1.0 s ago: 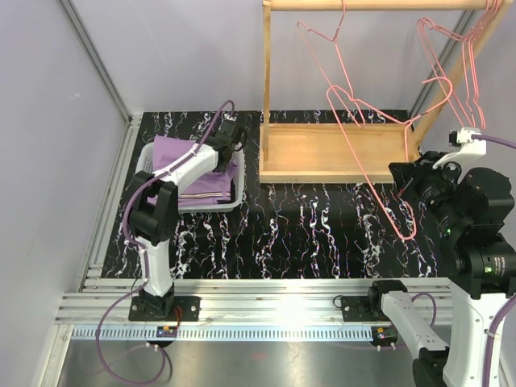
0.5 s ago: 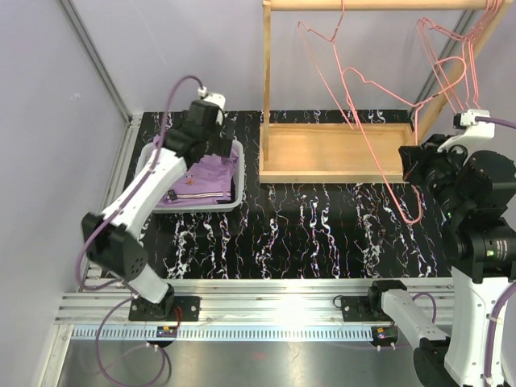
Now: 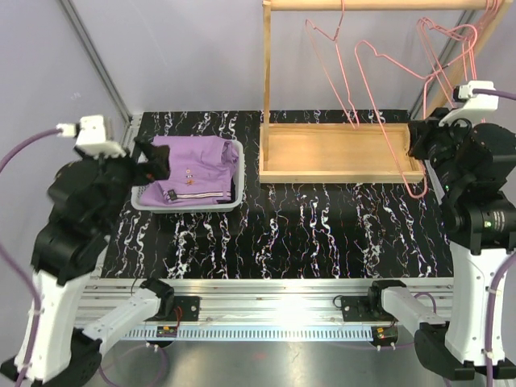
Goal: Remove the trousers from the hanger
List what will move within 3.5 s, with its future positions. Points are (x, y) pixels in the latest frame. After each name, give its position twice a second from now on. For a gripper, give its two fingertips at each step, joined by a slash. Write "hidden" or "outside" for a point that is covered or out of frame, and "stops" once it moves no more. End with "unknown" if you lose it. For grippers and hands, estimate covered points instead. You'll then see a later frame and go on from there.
pink wire hanger: (405, 106) (397, 74) (364, 61) (355, 60) (357, 64) stops
robot's left gripper: (132, 149)/(168, 145) (127, 186)/(163, 184) (131, 201)/(167, 200) (131, 206)/(166, 206) (125, 199)/(161, 195) (114, 200)/(150, 191) (98, 213)/(136, 203) (97, 226)/(134, 217)
robot's right gripper: (412, 122)/(413, 122) (407, 85)/(407, 85) (378, 63)/(378, 63) (364, 68)/(365, 68) (358, 87)/(379, 85) (377, 131)/(418, 132) (399, 195)/(439, 197) (399, 213)/(437, 217)

